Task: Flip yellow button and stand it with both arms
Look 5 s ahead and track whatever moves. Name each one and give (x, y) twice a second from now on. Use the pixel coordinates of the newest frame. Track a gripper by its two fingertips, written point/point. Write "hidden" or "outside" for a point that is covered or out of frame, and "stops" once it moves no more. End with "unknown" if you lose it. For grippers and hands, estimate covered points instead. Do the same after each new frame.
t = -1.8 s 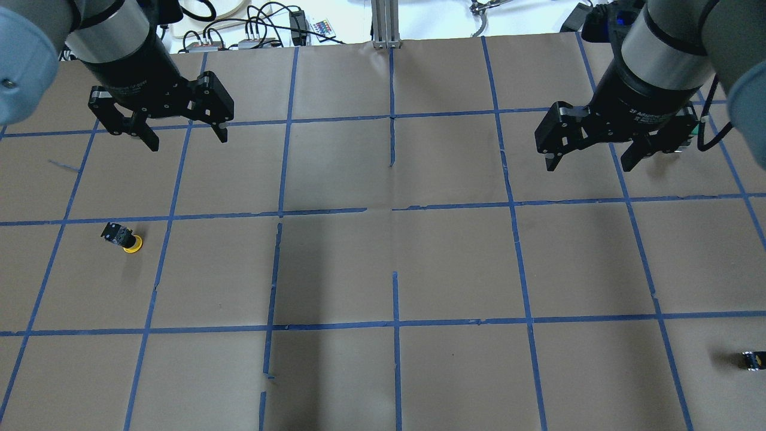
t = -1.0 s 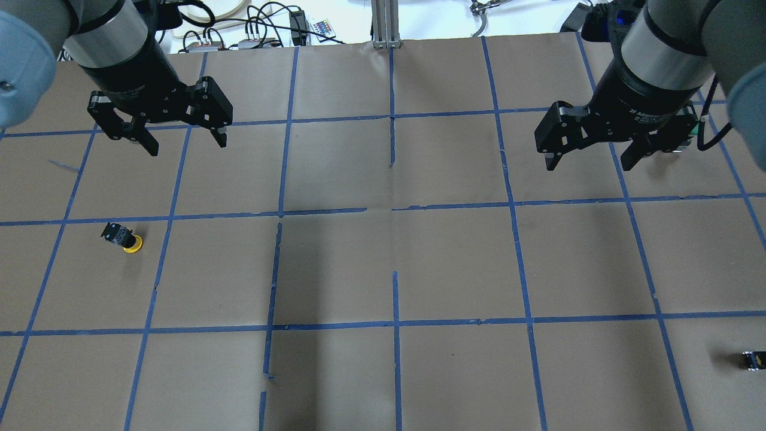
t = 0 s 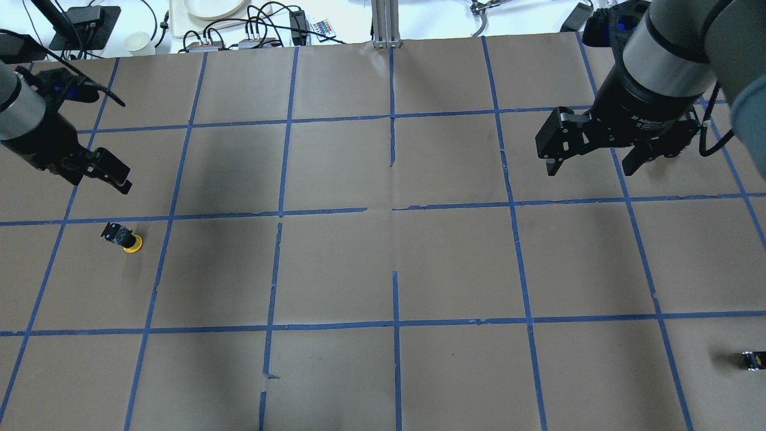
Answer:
yellow push button: (122, 238) (122, 238) (122, 238) (121, 237) (120, 236) (153, 238) (262, 229) (390, 192) (439, 175) (464, 166) (464, 164)
robot's left gripper: (80, 181)/(126, 188) (78, 216)/(115, 226) (99, 225)/(132, 236) (103, 229)/(128, 237) (111, 230)/(123, 234) (134, 231)/(146, 233) (249, 227)/(259, 222) (381, 195)/(389, 183) (440, 174)/(447, 160) (448, 172)/(454, 157) (447, 170)/(453, 155)
robot's right gripper: (555, 169)/(626, 169) (555, 170)/(627, 170) (555, 170)/(627, 170) (556, 171)/(628, 171) (558, 171)/(629, 172) (559, 170)/(632, 172) (554, 167)/(622, 190) (533, 144)/(577, 197) (507, 143)/(536, 207) (513, 116)/(528, 181) (504, 114)/(515, 176)

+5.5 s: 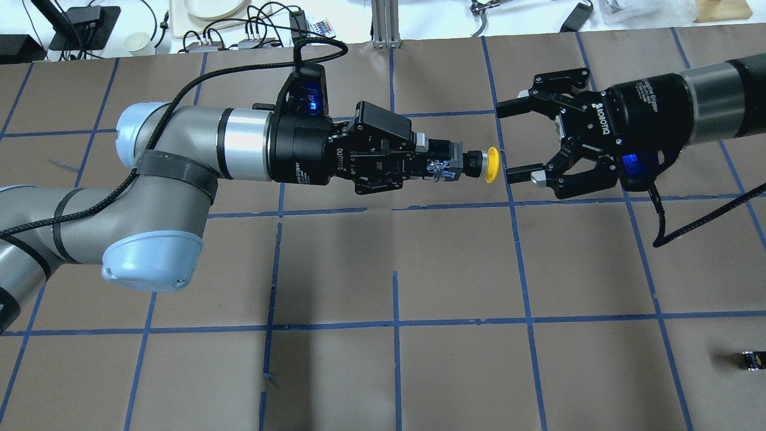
yellow push button: (463, 162) (464, 161) (464, 160) (464, 159) (464, 159) (464, 159) (464, 158) (465, 158) (467, 157) (502, 181) (573, 181)
robot's left gripper: (446, 168)/(452, 152) (447, 167)/(452, 151) (447, 167)/(453, 151) (447, 166)/(453, 150) (448, 166)/(453, 150) (448, 166)/(453, 150) (448, 166)/(453, 150) (447, 167)/(453, 149) (430, 173)/(444, 124) (373, 161)/(392, 116) (314, 166)/(348, 134)
robot's right gripper: (495, 114)/(502, 175) (488, 117)/(494, 177) (486, 124)/(492, 186) (482, 132)/(489, 194) (480, 135)/(487, 196) (477, 139)/(482, 192) (473, 150)/(476, 178) (474, 149)/(477, 177) (477, 148)/(479, 176) (511, 166)/(520, 195) (583, 164)/(603, 189)

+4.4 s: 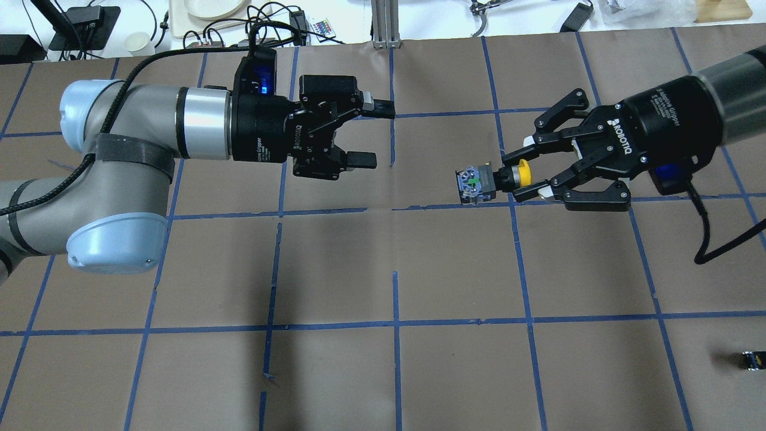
yellow push button: (493, 181) (564, 181) (621, 184) (676, 187) (712, 193) (718, 203) (721, 213) (711, 217) stops
robot's left gripper: (381, 159)/(398, 113) (323, 166)/(355, 133) (261, 173)/(306, 151) (225, 180)/(281, 170) (199, 161)/(259, 158) (180, 126)/(240, 127) (162, 122)/(222, 121) stops
robot's right gripper: (504, 165)/(512, 195) (574, 162)/(592, 188) (650, 172)/(679, 186) (700, 166)/(730, 171) (722, 181)/(750, 183) (735, 192)/(761, 193) (736, 203)/(761, 204) (724, 206)/(748, 207) (723, 205)/(747, 206) (722, 205)/(748, 206) (718, 205)/(756, 206)

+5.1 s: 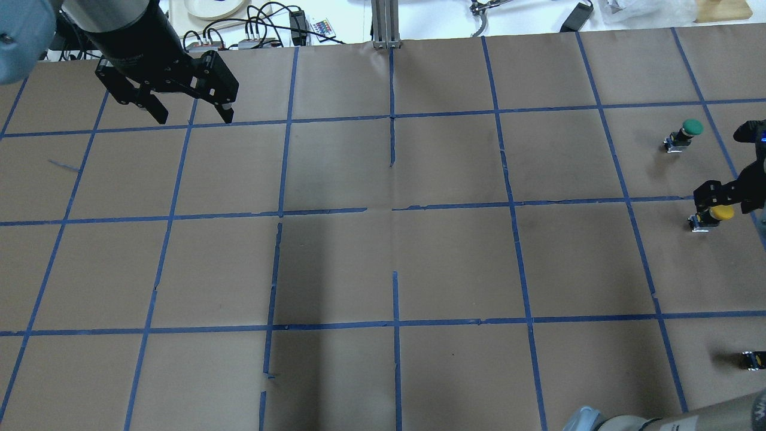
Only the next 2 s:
robot's right gripper: (718, 204)/(761, 206) (734, 193)/outside (726, 169)/outside (609, 190)/(677, 183) (547, 215)/(617, 206)

